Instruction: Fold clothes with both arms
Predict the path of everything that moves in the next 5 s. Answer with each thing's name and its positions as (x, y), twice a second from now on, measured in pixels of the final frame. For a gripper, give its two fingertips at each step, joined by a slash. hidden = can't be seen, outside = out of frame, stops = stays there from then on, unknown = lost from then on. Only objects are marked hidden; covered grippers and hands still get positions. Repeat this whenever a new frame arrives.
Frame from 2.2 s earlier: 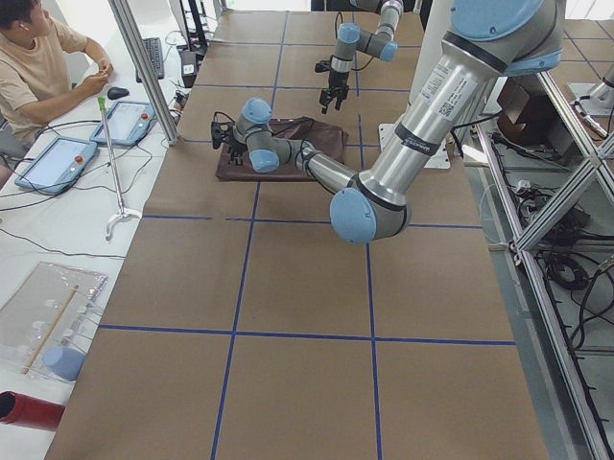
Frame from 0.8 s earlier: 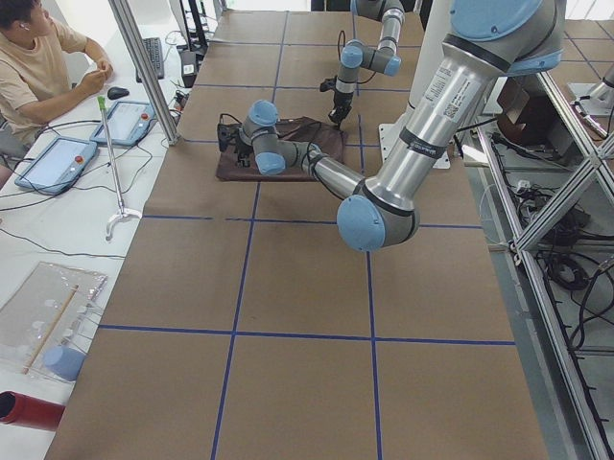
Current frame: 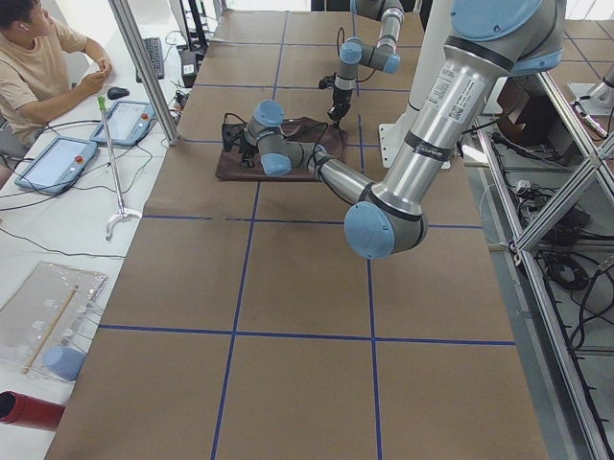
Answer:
dark brown shirt: (284, 149) (284, 149) (285, 149) (285, 149) (285, 149) (285, 149) (286, 149) (291, 147) (297, 145) stops
robot's left gripper: (242, 164)/(241, 153) (272, 157)/(269, 145) (319, 170)/(314, 157) (338, 180)/(332, 168) (342, 182)/(336, 171) (343, 181)/(339, 172) (344, 180)/(340, 172) (343, 176)/(343, 176) (350, 163)/(350, 163) (362, 146)/(362, 146) (347, 132)/(347, 132)
robot's right gripper: (336, 127)/(336, 127) (339, 122)/(339, 122) (340, 122)/(340, 122) (340, 122)/(341, 122) (340, 122)/(340, 122) (341, 122)/(341, 121) (341, 121)/(341, 121) (341, 121)/(341, 121) (344, 116)/(344, 116) (359, 105)/(359, 105) (339, 101)/(339, 101)

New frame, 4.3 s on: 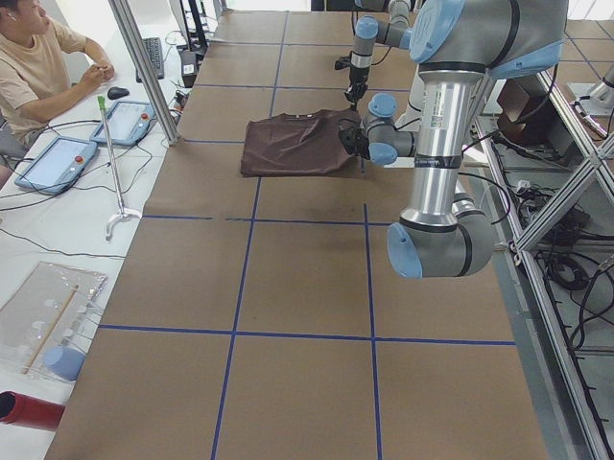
dark brown shirt: (299, 145) (297, 145) (295, 145) (293, 145) (288, 144) (284, 143) stops
robot's left gripper: (356, 154)/(356, 154) (360, 136)/(360, 136) (332, 132)/(332, 131) (302, 138)/(302, 137) (264, 149)/(264, 149) (234, 161)/(233, 156) (228, 158)/(225, 139) (228, 161)/(225, 141) stops
robot's right gripper: (353, 110)/(353, 110) (353, 101)/(353, 101) (327, 99)/(328, 99) (302, 100)/(302, 100) (272, 108)/(272, 108) (247, 112)/(254, 109) (245, 103)/(259, 99) (283, 118)/(293, 113) (311, 133)/(312, 132) (314, 137)/(314, 135) (316, 141)/(315, 137)

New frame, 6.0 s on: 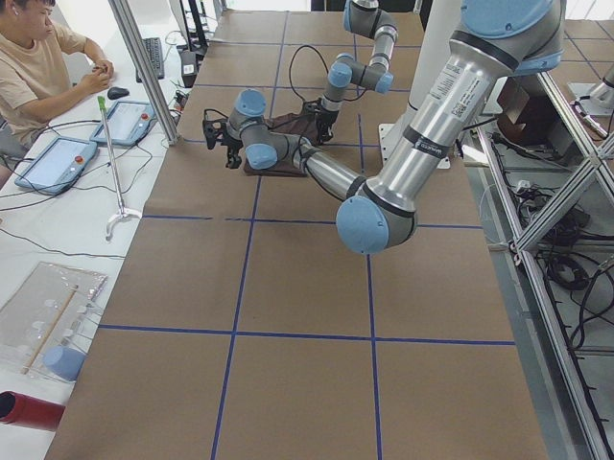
robot's left gripper: (228, 166)/(223, 146) (228, 166)/(223, 146) (228, 166)/(223, 146) (228, 165)/(224, 145) (229, 166)/(224, 145) (229, 165)/(224, 144) (230, 164)/(225, 144) (230, 164)/(225, 144) (231, 170)/(227, 149) (220, 200)/(227, 181) (196, 248)/(213, 227)
robot's right gripper: (320, 145)/(318, 141) (317, 144)/(315, 140) (316, 143)/(315, 142) (307, 136)/(307, 136) (283, 120)/(283, 120) (265, 116)/(265, 116) (252, 113)/(252, 113) (251, 113)/(250, 110) (250, 98)/(247, 86) (257, 60)/(258, 50) (272, 31)/(274, 22)

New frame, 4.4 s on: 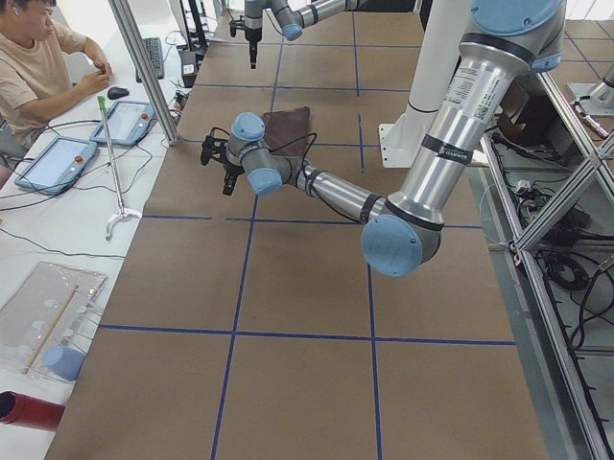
robot's left gripper: (226, 192)/(230, 172) (199, 238)/(214, 219) (193, 286)/(214, 261) (230, 312)/(244, 281) (230, 311)/(245, 280) (228, 310)/(244, 279) (242, 309)/(257, 278) (250, 322)/(263, 290) (255, 317)/(267, 285) (259, 315)/(271, 283) (258, 313)/(270, 281)
robot's right gripper: (254, 69)/(254, 58) (268, 36)/(270, 27) (282, 19)/(283, 9) (287, 9)/outside (289, 7)/outside (290, 8)/outside (291, 9)/(292, 0) (293, 10)/(294, 2) (295, 11)/(297, 3) stops

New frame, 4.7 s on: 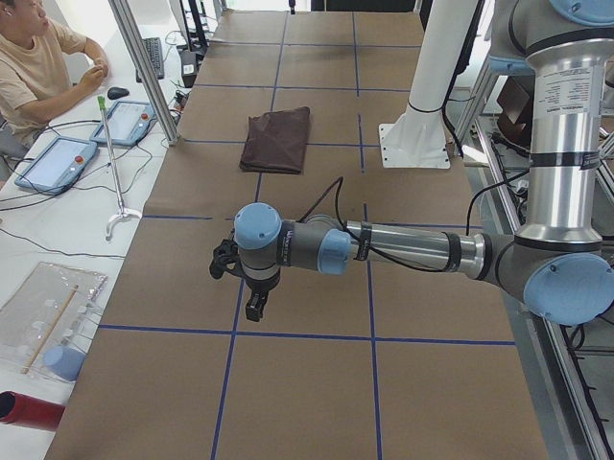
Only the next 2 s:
robot's left gripper: (259, 314)/(271, 282) (258, 313)/(270, 281) (257, 311)/(270, 279) (258, 313)/(271, 281) (272, 318)/(280, 284)

